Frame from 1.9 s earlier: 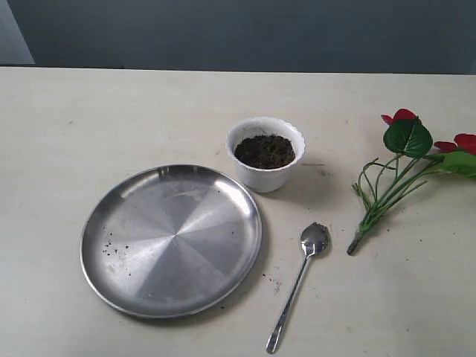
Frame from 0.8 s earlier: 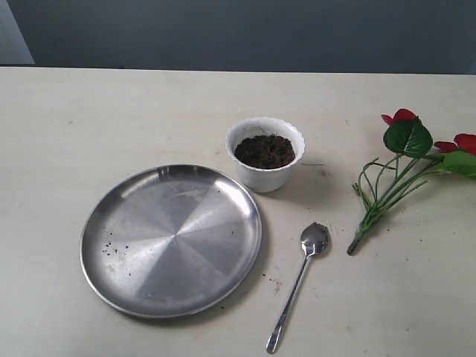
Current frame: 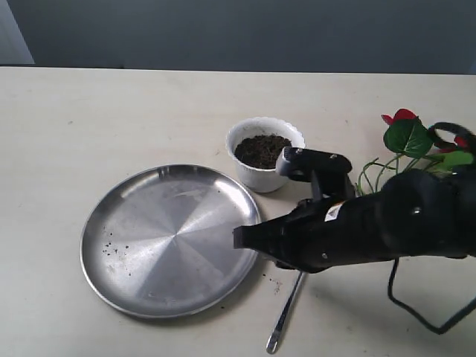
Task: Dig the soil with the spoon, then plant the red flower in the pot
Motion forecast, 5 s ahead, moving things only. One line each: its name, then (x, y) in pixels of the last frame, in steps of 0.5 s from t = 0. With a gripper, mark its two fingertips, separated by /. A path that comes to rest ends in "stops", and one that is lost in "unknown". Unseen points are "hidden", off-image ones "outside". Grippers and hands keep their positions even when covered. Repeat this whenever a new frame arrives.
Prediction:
metal spoon: (299, 281) (299, 281) (299, 281) (299, 281) (303, 284) (302, 278) (320, 216) (299, 104) (310, 127) (306, 134) hidden
robot's right gripper: (266, 248)/(272, 248) (305, 215)/(310, 213) (300, 236)/(307, 236) (280, 264)/(318, 271) (293, 283)/(312, 287) (300, 283)/(303, 283) (316, 222)/(319, 222) (309, 108)/(309, 105) (309, 130)/(308, 128) (308, 132)/(308, 130) (323, 127)/(323, 125)

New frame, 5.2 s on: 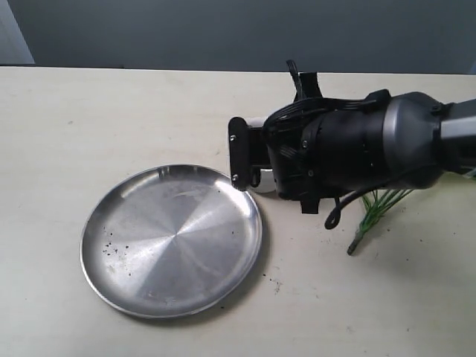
metal spoon: hidden hidden (177, 194) (177, 223) (172, 220) (178, 222) (182, 224) stops
red flower with green stems and leaves: (411, 170) (411, 170) (411, 170) (411, 170) (411, 170) (411, 170) (411, 170) (411, 170) (412, 171) (413, 172) (399, 170)
robot's right gripper: (309, 142)/(309, 140) (254, 159)/(255, 156) (174, 198)/(175, 196) (175, 227)/(177, 225) (170, 223)/(172, 221) (171, 235)/(185, 215) (241, 232)/(249, 223) (352, 184)/(358, 183) (393, 172)/(402, 173) (377, 174)/(404, 184) (372, 187)/(398, 195)

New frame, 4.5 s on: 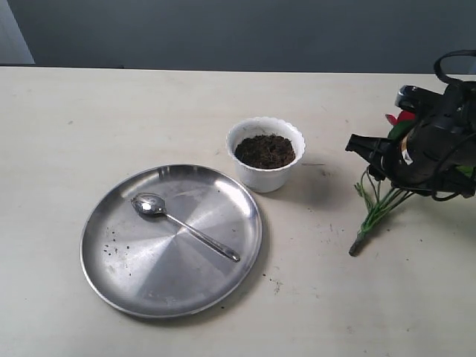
red flower with green stems and leaves: (413, 172) (399, 170) (383, 137) (361, 56) (325, 19) (285, 19) (219, 46) (251, 28) (269, 19) (247, 49) (240, 71)
robot's right gripper: (377, 174)/(404, 184) (372, 187)/(398, 195) (392, 158)/(393, 158) (364, 64)/(366, 64) (340, 17)/(342, 17) outside (226, 73)/(227, 72) (300, 13)/(302, 13) (270, 27)/(271, 27) (249, 89)/(250, 89) (248, 95)/(248, 95)

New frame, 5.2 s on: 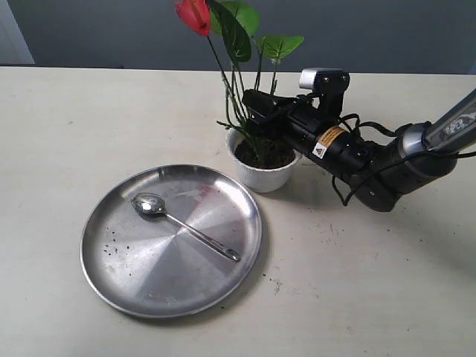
red flower with green stems and leaves: (239, 72) (226, 75) (221, 76) stops
robot's right gripper: (247, 97)/(248, 97) (241, 111)/(251, 110) (258, 100)/(269, 99) (295, 83)/(295, 83) (374, 143)/(374, 144) (407, 116)/(406, 117) (415, 115)/(415, 115) outside outside outside outside

